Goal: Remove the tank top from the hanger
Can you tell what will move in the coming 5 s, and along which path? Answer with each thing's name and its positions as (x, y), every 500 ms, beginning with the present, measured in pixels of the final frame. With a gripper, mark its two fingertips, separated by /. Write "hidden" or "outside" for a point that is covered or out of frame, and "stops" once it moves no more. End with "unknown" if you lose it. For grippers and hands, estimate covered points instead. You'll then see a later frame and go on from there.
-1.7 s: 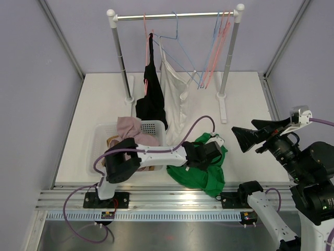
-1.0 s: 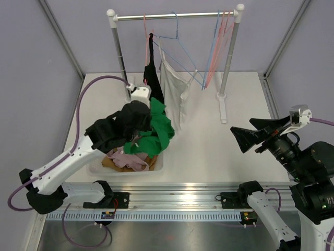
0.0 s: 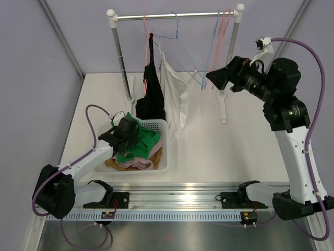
white tank top: (175, 97) (175, 97) (174, 96) (173, 96) (177, 101) (181, 105) (179, 101) (176, 97) (176, 97) (176, 97) (176, 93)
blue wire hanger: (179, 53) (179, 53) (180, 53) (177, 53) (181, 56) (186, 57) (180, 56) (174, 56) (174, 56) (175, 56) (176, 54)
robot's left gripper: (133, 141)/(134, 140) (109, 138)/(127, 130) (103, 143)/(122, 138) (103, 144)/(122, 141) (107, 140)/(126, 137) (113, 134)/(131, 131) (111, 135)/(130, 133) (108, 137)/(127, 135) stops
robot's right gripper: (208, 75)/(222, 74) (186, 61)/(203, 58) (187, 60)/(191, 59) (183, 61)/(183, 61) (195, 53)/(195, 53) (196, 53)/(196, 53) (190, 58)/(191, 58) (181, 66)/(188, 64) (180, 61)/(189, 59) (174, 58)/(185, 55) (178, 61)/(178, 61)

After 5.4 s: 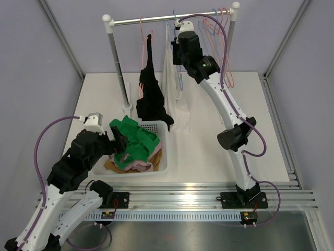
white tank top: (174, 89) (175, 84) (182, 90) (194, 111) (209, 140) (214, 154) (213, 155) (211, 153) (204, 153) (201, 152) (202, 151)
blue wire hanger: (176, 50) (178, 45) (192, 51) (210, 78) (228, 114) (231, 128) (230, 132) (231, 135) (224, 127) (214, 77) (216, 63)
robot's left gripper: (108, 139)/(127, 137) (108, 139)/(127, 137) (108, 138)/(127, 137) (129, 125)/(146, 127) (176, 106)/(195, 115) (191, 101)/(204, 108) (195, 103)/(198, 105) (186, 101)/(186, 101) (168, 105)/(168, 105) (177, 120)/(177, 120) (189, 134)/(189, 134)
robot's right gripper: (176, 54)/(176, 54) (177, 50)/(177, 50) (193, 47)/(193, 47) (212, 77)/(212, 77) (236, 121)/(236, 121) (234, 135)/(234, 135) (234, 135)/(234, 135) (232, 139)/(232, 139) (238, 145)/(238, 145) (213, 86)/(213, 86) (209, 91)/(209, 91)

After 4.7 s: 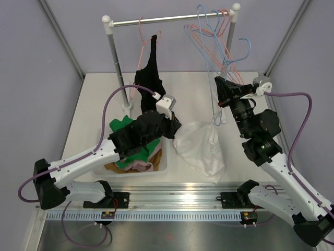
white tank top: (201, 148) (202, 153) (203, 157) (204, 159) (204, 159) (204, 159) (204, 159) (204, 159) (209, 162) (201, 143) (165, 137)
blue wire hanger: (217, 62) (215, 64) (214, 67) (217, 71) (213, 61) (207, 51) (204, 50) (204, 52) stops
robot's left gripper: (180, 124)/(180, 124) (189, 134)/(189, 134) (193, 141)/(193, 141) (180, 135)/(194, 142) (154, 126)/(172, 133) (139, 134)/(157, 140) (151, 136)/(169, 143) (187, 144)/(203, 153) (202, 154)/(211, 160) (200, 138)/(200, 138) (148, 121)/(148, 121)
robot's right gripper: (218, 77)/(218, 77) (209, 90)/(209, 90) (206, 95)/(206, 95) (223, 79)/(223, 79) (207, 71)/(207, 71) (209, 49)/(209, 49) (201, 64)/(214, 63) (220, 94)/(239, 90) (221, 122)/(237, 114) (226, 127)/(243, 118) (227, 127)/(244, 118)

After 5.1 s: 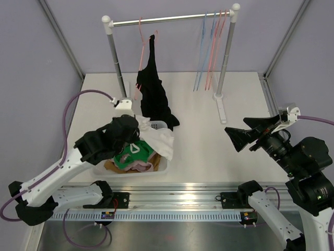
white tank top: (153, 136) (139, 139) (145, 145) (142, 146) (139, 145) stops
pink wire hanger: (145, 59) (145, 59) (145, 59) (145, 59) (145, 59) (145, 59) (145, 59) (145, 58) (146, 53) (145, 55) (151, 70)
robot's left gripper: (135, 127)/(135, 127) (111, 128)/(111, 128) (135, 143)/(136, 143) (124, 139)/(143, 136) (119, 117)/(140, 115) (131, 69)/(154, 70) (139, 57)/(149, 57) (144, 57)/(144, 57) (143, 53)/(143, 53) (145, 55)/(145, 55) (145, 55)/(145, 55)
robot's right gripper: (226, 127)/(244, 118) (222, 124)/(237, 116) (220, 124)/(235, 116) (220, 125)/(235, 116) (220, 124)/(236, 116) (218, 128)/(233, 121) (215, 132)/(229, 124) (214, 134)/(227, 124) stops

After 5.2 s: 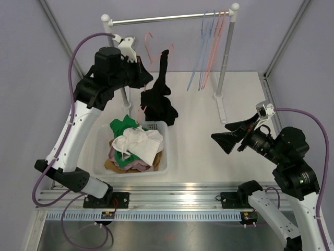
black tank top: (159, 98) (167, 120) (174, 134) (178, 135) (184, 135) (189, 137) (194, 142) (203, 147) (205, 151) stops
pink wire hanger: (153, 76) (173, 117) (188, 143) (194, 145) (194, 146) (195, 141) (198, 106) (191, 86) (179, 86) (171, 63) (160, 52)
robot's left gripper: (152, 77)/(152, 77) (171, 123)/(171, 123) (185, 148)/(185, 148) (192, 150)/(192, 150) (187, 149)/(187, 149) (188, 150)/(188, 150) (202, 119)/(202, 119) (186, 98)/(187, 98) (177, 90)/(177, 90) (169, 60)/(169, 60) (159, 49)/(159, 49)
robot's right gripper: (212, 134)/(225, 125) (209, 131)/(220, 123) (203, 130)/(212, 127) (210, 128)/(210, 128) (230, 119)/(230, 119) (236, 116)/(236, 116) (226, 124)/(226, 124) (235, 127)/(237, 126) (218, 133)/(234, 127) (218, 135)/(234, 129) (217, 136)/(232, 129)

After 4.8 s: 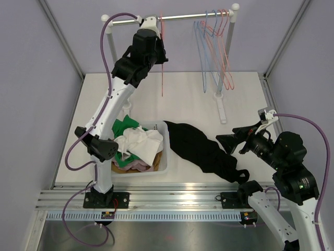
black tank top: (205, 151) (205, 151) (205, 151) (205, 151) (205, 151) (204, 147) (196, 127) (168, 130) (151, 136) (145, 138) (140, 139)
robot's left gripper: (163, 51)/(163, 51) (161, 51)/(161, 50) (155, 56)/(166, 54) (131, 74)/(151, 71) (104, 110)/(124, 107) (90, 139)/(111, 135) (76, 140)/(96, 133) (75, 141)/(95, 132) (74, 140)/(94, 131) (73, 141)/(93, 132) (70, 143)/(90, 133)
robot's right gripper: (217, 135)/(233, 129) (216, 136)/(231, 129) (214, 135)/(229, 129) (203, 131)/(218, 134) (196, 144)/(212, 144) (202, 142)/(202, 142) (197, 113)/(197, 113) (168, 104)/(168, 104) (129, 109)/(129, 109) (127, 107)/(127, 107) (137, 140)/(137, 140)

